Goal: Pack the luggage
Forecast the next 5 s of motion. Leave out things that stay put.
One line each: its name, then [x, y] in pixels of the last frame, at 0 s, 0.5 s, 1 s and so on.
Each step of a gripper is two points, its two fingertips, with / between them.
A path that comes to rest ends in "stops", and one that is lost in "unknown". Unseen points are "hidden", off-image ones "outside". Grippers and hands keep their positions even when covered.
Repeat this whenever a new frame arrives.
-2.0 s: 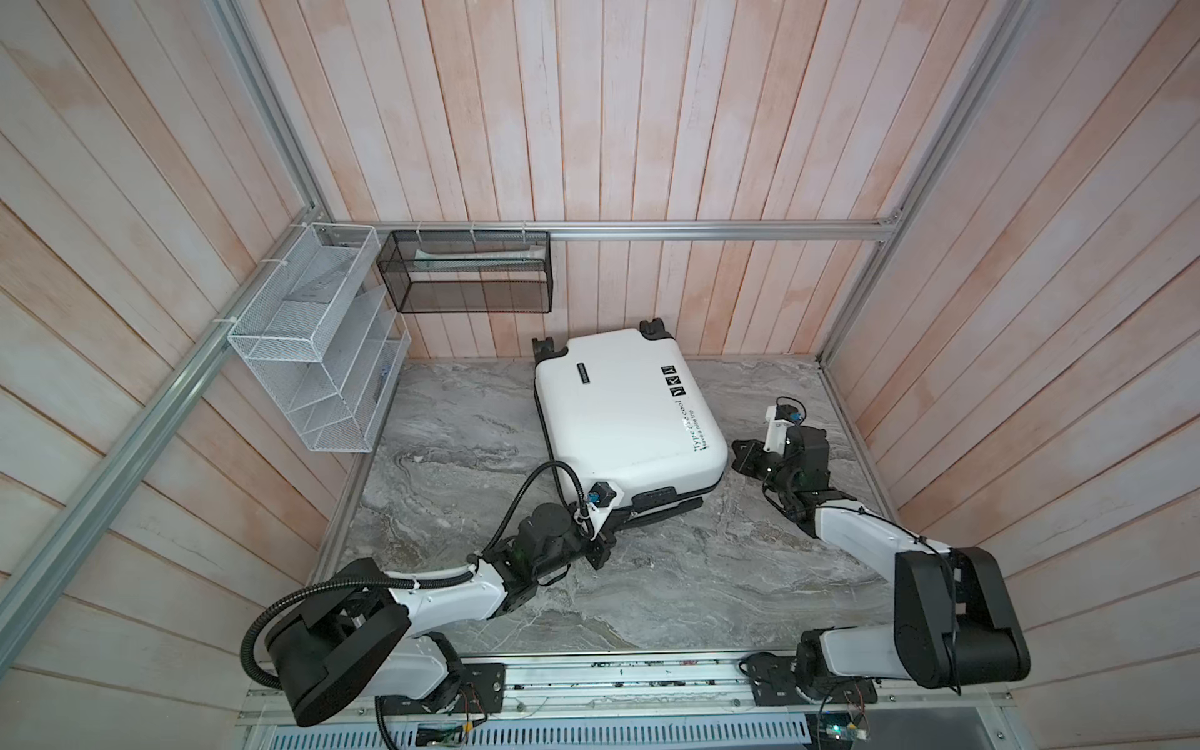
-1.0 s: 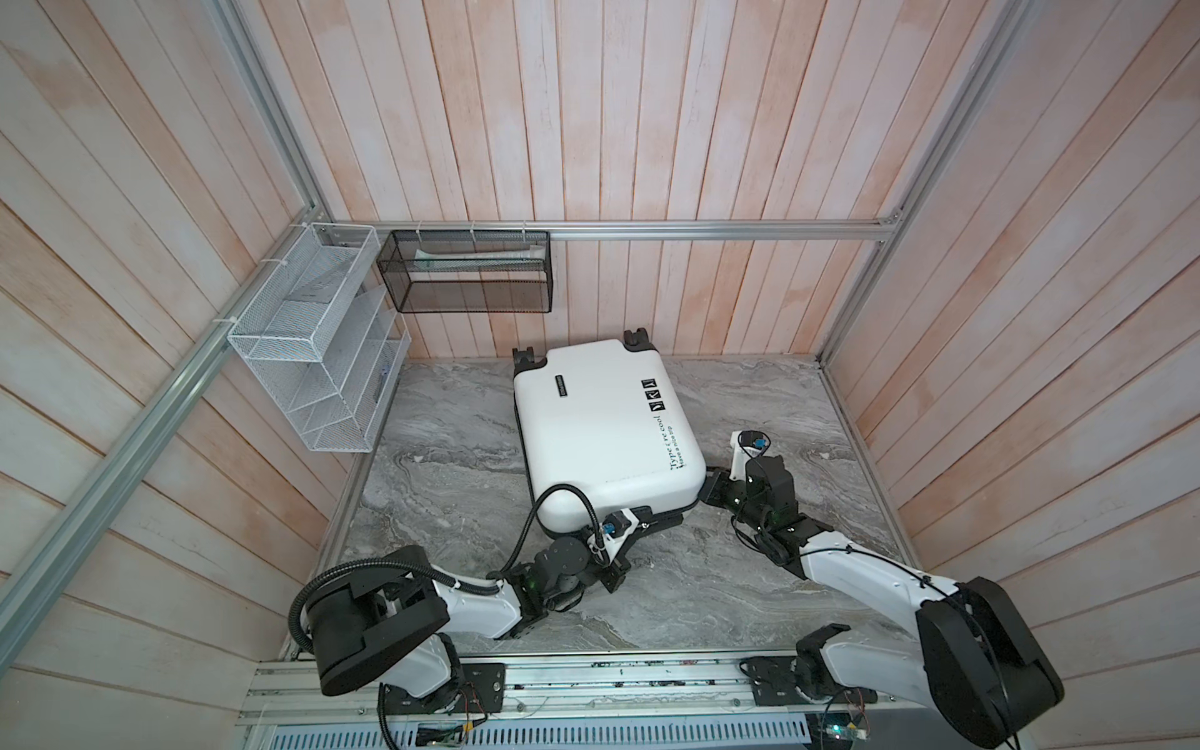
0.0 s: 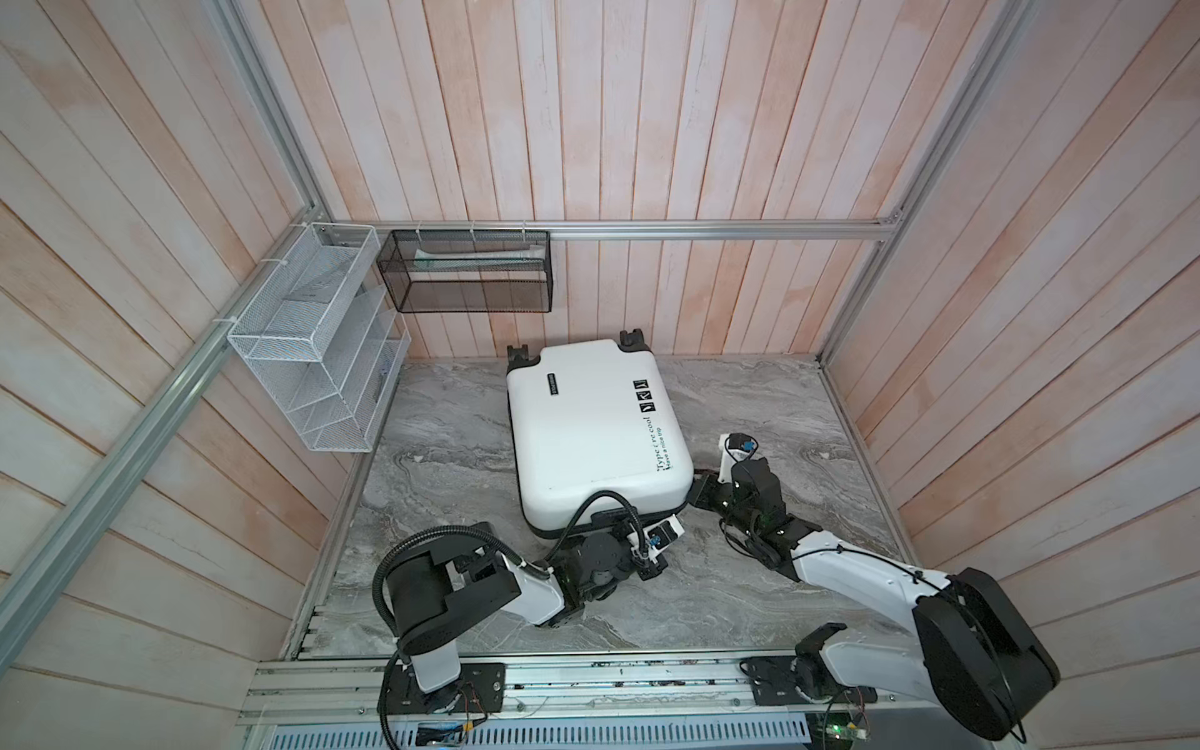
left gripper: [669, 529]/[675, 534] [672, 524]/[680, 530] [648, 512]/[670, 518] [585, 450]/[585, 478] [577, 442]/[571, 467] [583, 448]/[578, 471] [585, 448]/[580, 470] [588, 445]/[583, 469] [590, 443]/[585, 469] [571, 460]/[564, 484] [578, 529]/[566, 538]
right gripper: [690, 480]/[688, 489] [682, 482]/[681, 492] [673, 483]/[673, 493] [676, 478]/[682, 493] [670, 525]/[679, 542] [650, 549]/[658, 563] [643, 535]/[649, 543] [646, 528]/[650, 534] [651, 522]/[654, 529] stops

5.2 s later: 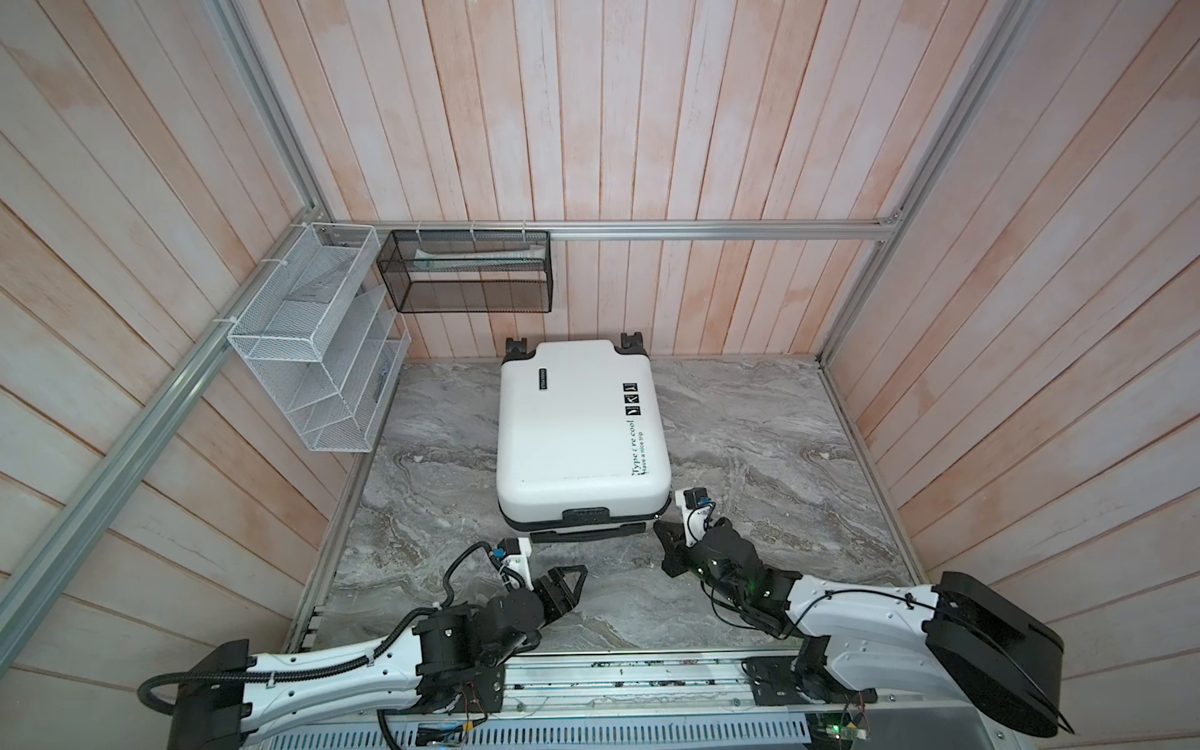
left gripper: [585, 566]/[570, 568] [566, 549]/[557, 551] [569, 545]/[556, 546] [571, 542]/[555, 540] [572, 539]/[557, 537] [572, 537]/[558, 536] [577, 535]/[562, 535] [584, 531]/[570, 531] [591, 522]/[579, 523] [597, 521]/[586, 522] [601, 524]/[589, 523]

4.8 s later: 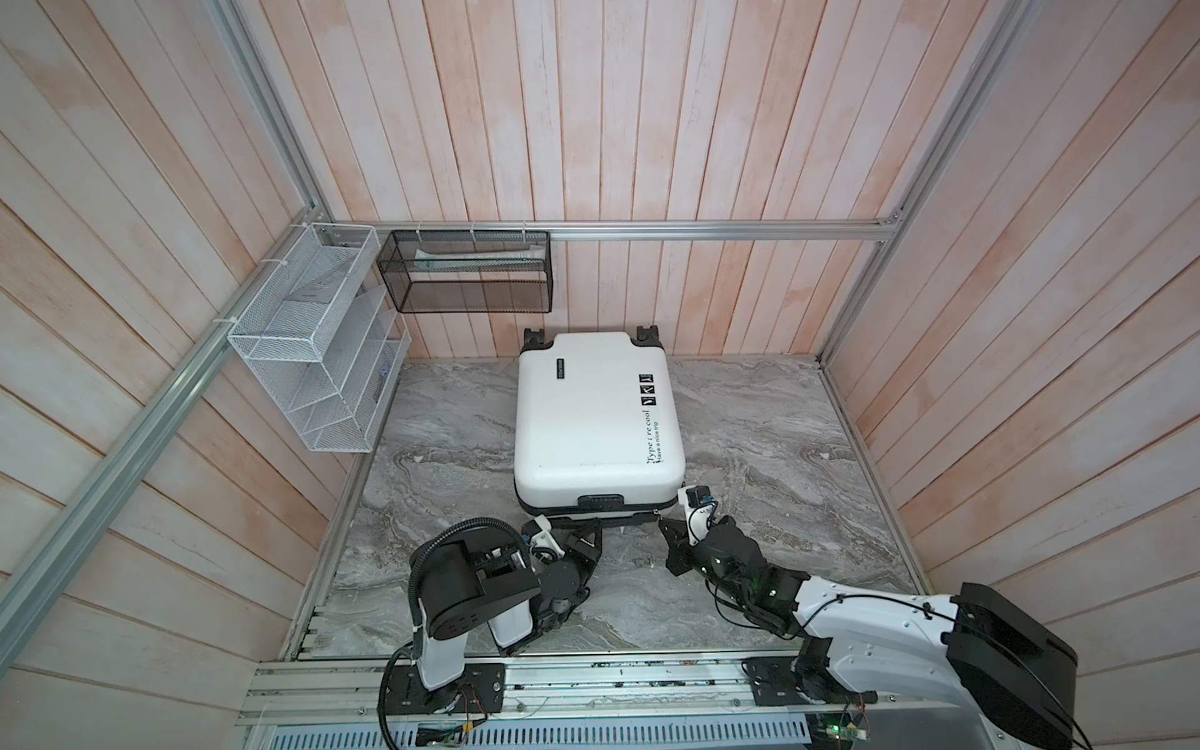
left gripper: [600, 523]/[589, 523] [601, 524]/[590, 524] [603, 526]/[592, 524] [604, 525]/[592, 524] [604, 518]/[590, 519] [597, 512]/[575, 519] [561, 463]/[551, 488] [475, 395]/[484, 427] [434, 412]/[450, 436] [452, 441]/[464, 466] [477, 451]/[480, 479]
right gripper: [660, 519]/[662, 527] [671, 508]/[673, 517] [682, 497]/[684, 508] [692, 488]/[694, 501] [700, 485]/[704, 502] [708, 478]/[711, 498] [729, 453]/[729, 476] [748, 433]/[745, 458] [776, 426]/[762, 451] [775, 447]/[765, 469] [768, 458]/[758, 485]

